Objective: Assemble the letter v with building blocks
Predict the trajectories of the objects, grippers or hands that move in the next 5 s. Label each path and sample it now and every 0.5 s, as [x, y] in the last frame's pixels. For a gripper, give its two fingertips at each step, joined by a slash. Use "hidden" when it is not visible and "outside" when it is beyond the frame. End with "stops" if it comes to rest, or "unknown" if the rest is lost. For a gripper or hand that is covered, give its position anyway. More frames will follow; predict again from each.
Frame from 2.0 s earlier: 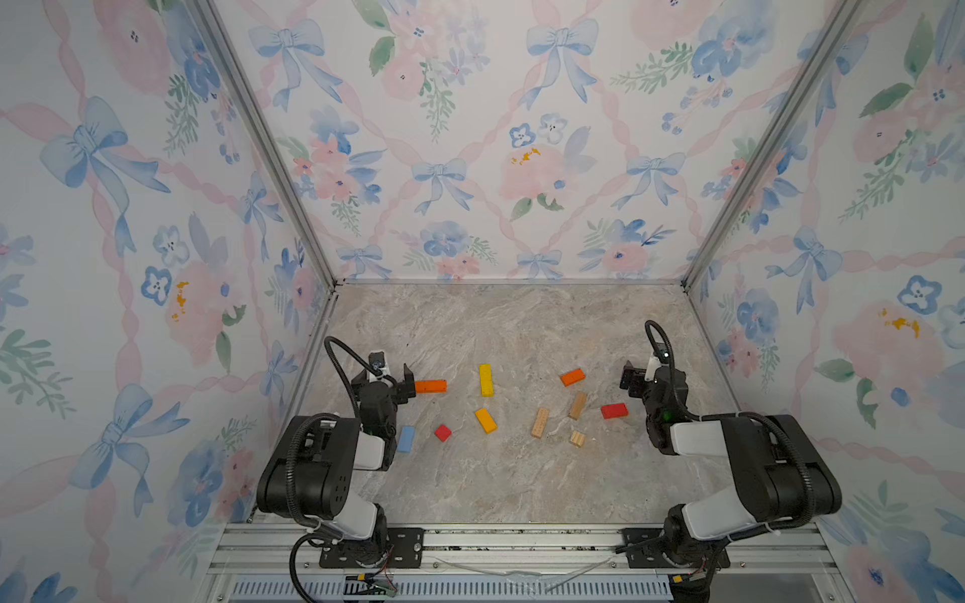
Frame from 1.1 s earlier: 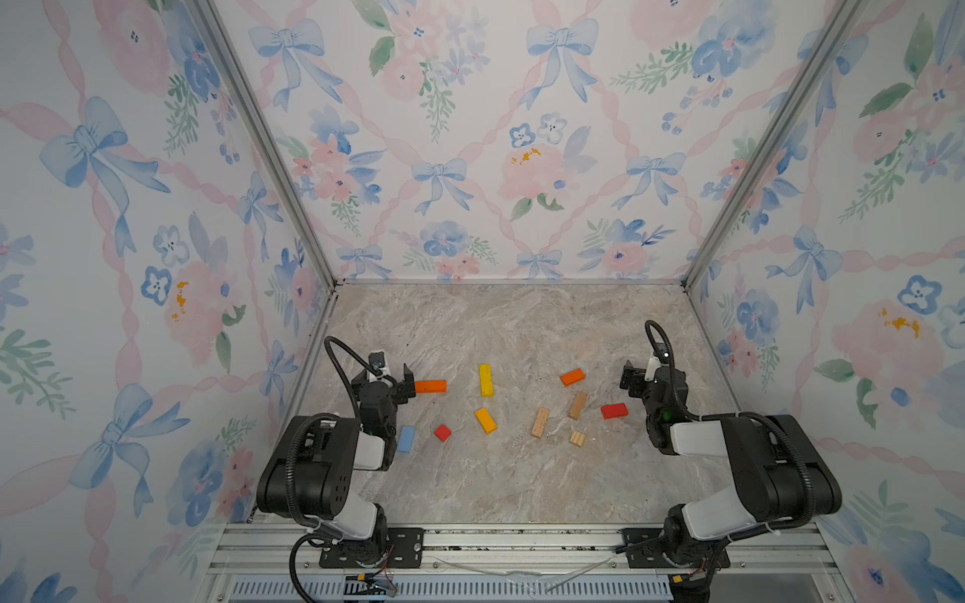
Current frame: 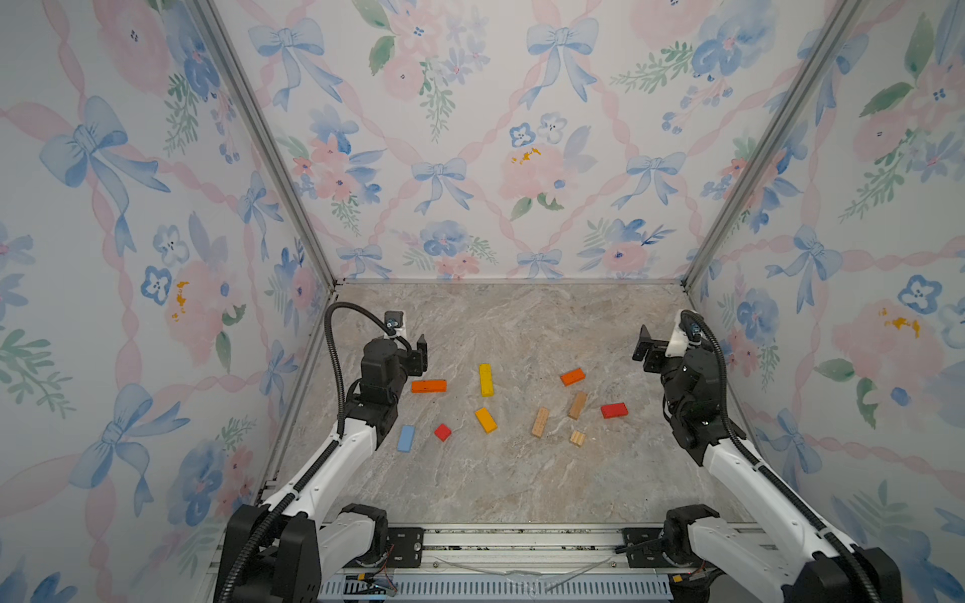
long orange block: [428, 386] [428, 386] [428, 386] hidden [427, 377] [422, 372] [422, 371] [423, 366] [425, 359] stops
robot's left gripper: [395, 336]/[423, 338] [417, 367]/[439, 371] [418, 391]/[439, 396] [413, 386]/[435, 393] [415, 371]/[439, 379] [416, 366]/[434, 369] [421, 367]/[429, 366] [421, 366]/[430, 363] [424, 355]/[431, 351] [420, 354]/[427, 349] [414, 357]/[433, 344]
robot's right gripper: [642, 328]/[686, 333] [589, 340]/[625, 332] [574, 341]/[607, 332] [569, 342]/[601, 333] [565, 343]/[597, 335] [564, 341]/[596, 334] [564, 341]/[596, 333] [561, 338]/[593, 331] [557, 339]/[588, 332] stops

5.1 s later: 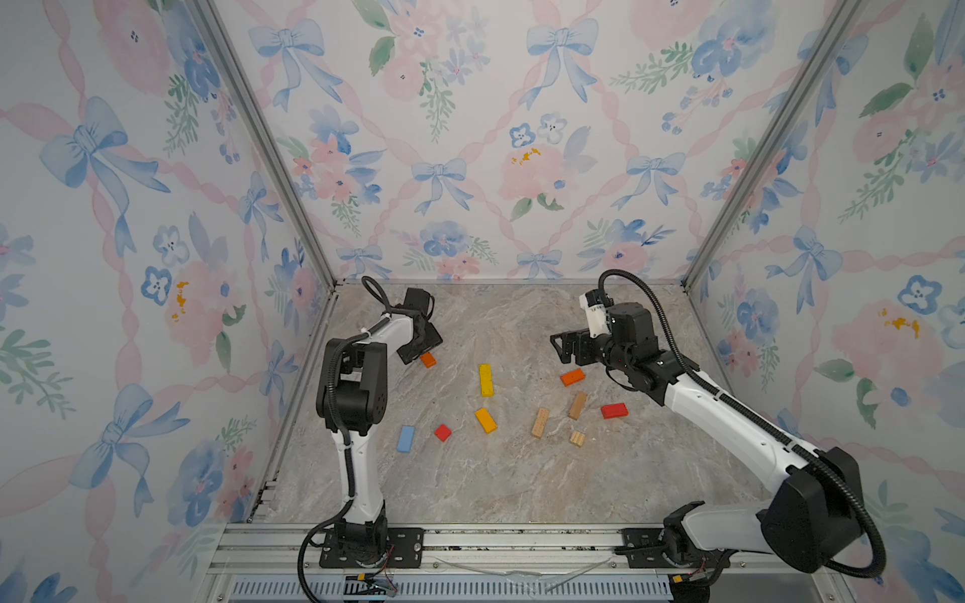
light blue block: [406, 439] [406, 439] [406, 439] [406, 439] [406, 439] [407, 439] [415, 421] [431, 391] [442, 386] stops
robot's left gripper: [413, 357]/[433, 343] [398, 347]/[423, 332] [409, 402]/[434, 392] [398, 436]/[423, 425] [395, 445]/[416, 437] [402, 441]/[411, 437] [407, 427]/[416, 421] [425, 394]/[434, 388] [439, 385]/[448, 380] [435, 389]/[450, 379] [427, 371]/[448, 355]
robot's right gripper: [551, 339]/[582, 333] [516, 346]/[546, 333] [503, 355]/[532, 340] [499, 360]/[528, 345] [480, 388]/[505, 374] [471, 395]/[493, 383] [470, 394]/[492, 383] [476, 385]/[499, 375] [482, 384]/[504, 374] stops

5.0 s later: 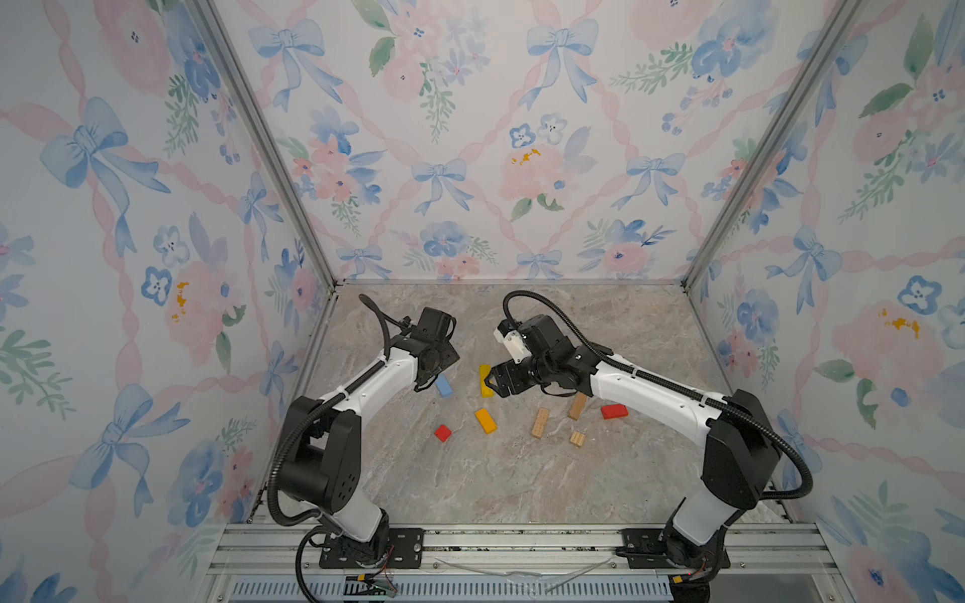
robot's left gripper: [427, 371]/[448, 355] [388, 368]/[405, 355] [382, 384]/[400, 371] [381, 396]/[398, 383] stops
robot's right gripper: [485, 382]/[509, 371] [450, 386]/[471, 372] [435, 392]/[454, 378] [433, 394]/[451, 380] [439, 393]/[451, 384] [442, 393]/[450, 387] [440, 386]/[448, 380] stops

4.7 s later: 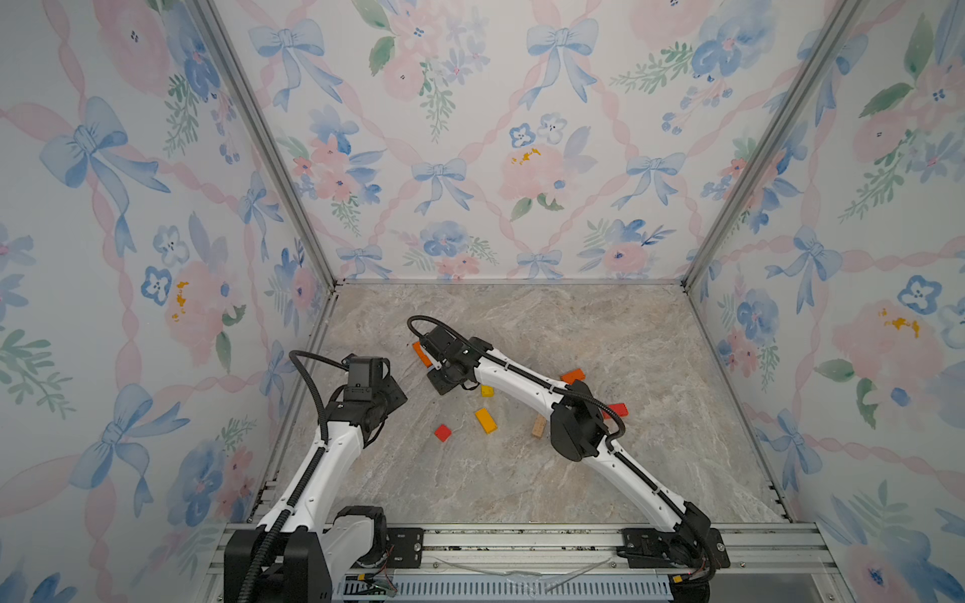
robot's left gripper: [381, 403]/[398, 390] [382, 403]/[399, 391] [381, 404]/[398, 391] [384, 403]/[399, 392] [401, 402]/[406, 398] [416, 399]/[418, 397] [422, 395]/[422, 395] [428, 386]/[428, 386] [431, 381]/[431, 381] stops
robot's right gripper: [439, 381]/[447, 375] [437, 380]/[446, 374] [435, 381]/[446, 373] [429, 384]/[451, 368] [430, 356]/[449, 345] [453, 381]/[453, 380] [448, 386]/[449, 386] stops

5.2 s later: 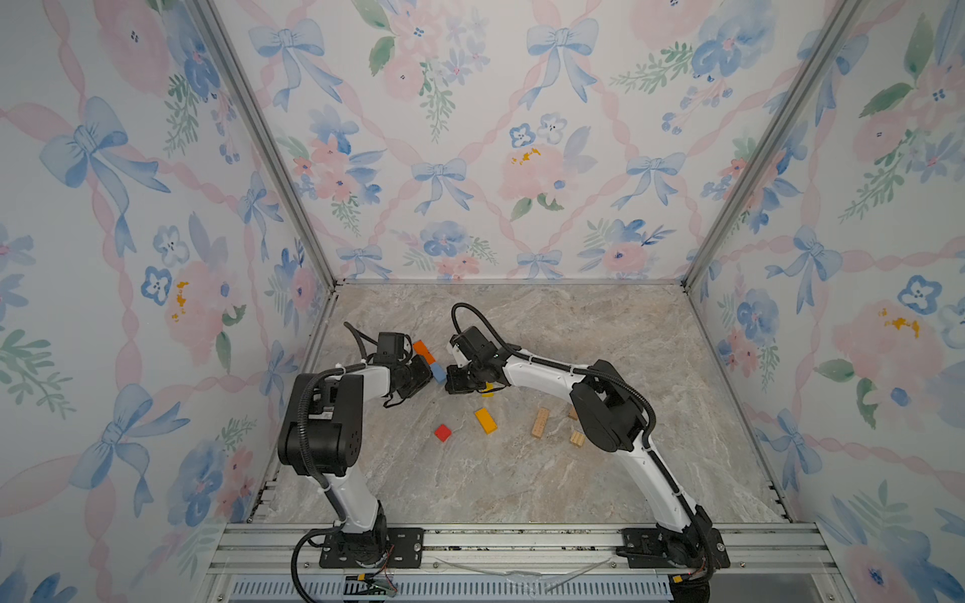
robot's left gripper: [431, 378]/[431, 378] [425, 380]/[425, 379] [422, 382]/[422, 382] [422, 382]/[422, 382] [422, 382]/[422, 382] [422, 382]/[422, 382] [422, 382]/[422, 382] [422, 382]/[422, 382] [421, 386]/[421, 386] [422, 398]/[432, 393] [430, 436]/[453, 424]
robot's right gripper: [447, 387]/[447, 387] [448, 383]/[448, 383] [448, 383]/[448, 383] [448, 384]/[448, 384] [447, 385]/[447, 385] [445, 383]/[445, 383] [443, 381]/[443, 381] [443, 381]/[443, 381] [454, 390]/[454, 390] [460, 358]/[460, 358] [485, 377]/[486, 377]

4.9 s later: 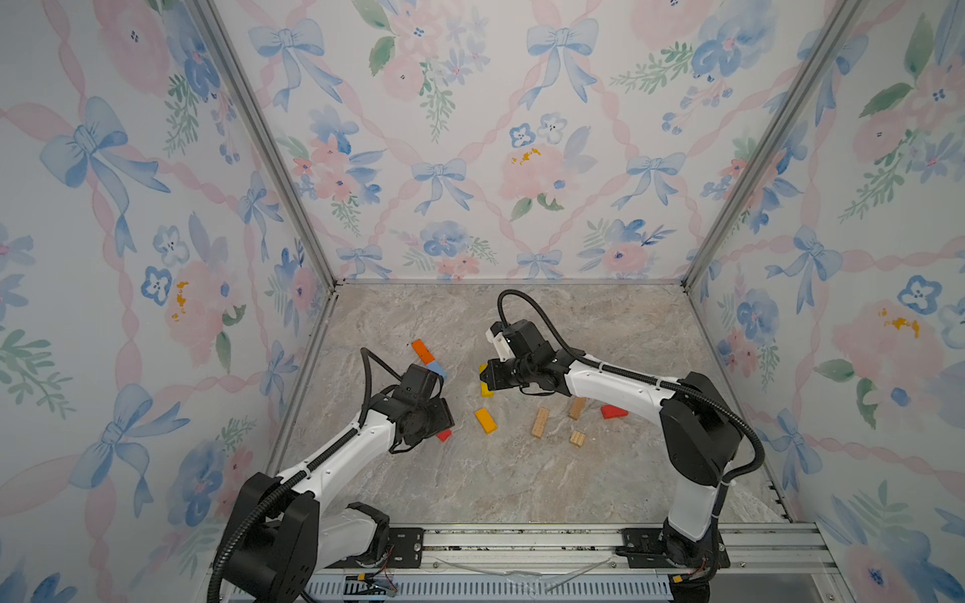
small red cube: [442, 433] hidden hidden hidden hidden hidden hidden hidden hidden [446, 389] [446, 389]
robot's left gripper: [429, 432]/[450, 420] [432, 449]/[455, 435] [431, 442]/[452, 426] [435, 440]/[450, 429] [436, 439]/[447, 432] [444, 417]/[453, 411] [445, 402]/[454, 396] [447, 393]/[455, 387] [443, 393]/[452, 386] [440, 395]/[456, 383] [430, 366]/[440, 357]
robot's right gripper: [482, 376]/[482, 376] [495, 376]/[496, 376] [502, 379]/[502, 379] [502, 378]/[503, 378] [502, 378]/[503, 378] [503, 377]/[503, 377] [513, 377]/[513, 377] [513, 376]/[513, 376] [514, 375]/[514, 375] [514, 375]/[515, 375] [485, 373]/[485, 373]

